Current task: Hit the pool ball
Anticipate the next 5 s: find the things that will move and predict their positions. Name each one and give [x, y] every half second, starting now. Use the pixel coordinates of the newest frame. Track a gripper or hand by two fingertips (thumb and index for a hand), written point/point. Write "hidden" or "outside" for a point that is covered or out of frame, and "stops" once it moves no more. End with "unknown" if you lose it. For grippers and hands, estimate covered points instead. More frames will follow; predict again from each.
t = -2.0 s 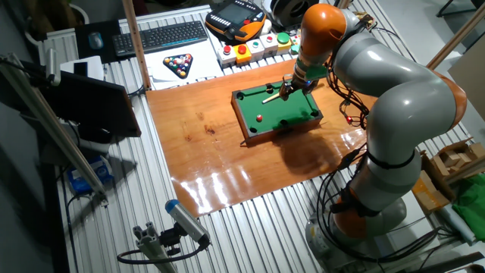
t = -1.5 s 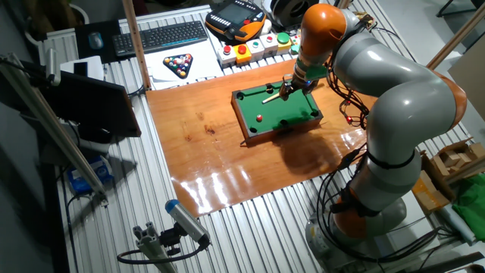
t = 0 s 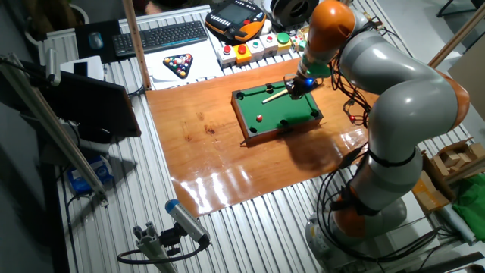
human hand: [152, 13]/[160, 11] [199, 34]/[209, 33] [237, 74]/[248, 80] [253, 92]/[264, 96] [257, 96]/[271, 99] [195, 36]/[206, 36] [156, 18]/[164, 15] [148, 23]/[149, 24] [150, 24]/[146, 28] stops

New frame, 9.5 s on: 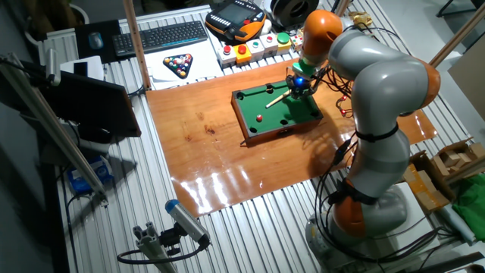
gripper: [293, 97]/[293, 97] [293, 97]/[293, 97] [293, 97]/[293, 97] [293, 97]/[293, 97] [291, 92]/[292, 93] [288, 86]/[295, 93] stops

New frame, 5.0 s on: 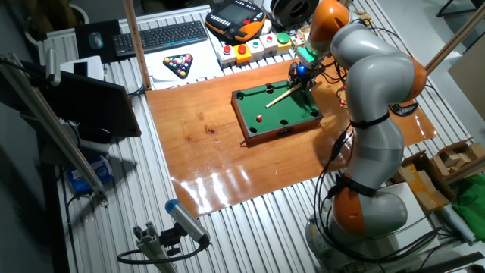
gripper: [290, 85]/[297, 93] [290, 86]/[296, 93] [291, 85]/[297, 92] [291, 86]/[296, 92] [293, 88]/[295, 90] [291, 84]/[293, 86] [286, 83]/[289, 85] [285, 84]/[288, 86] stops

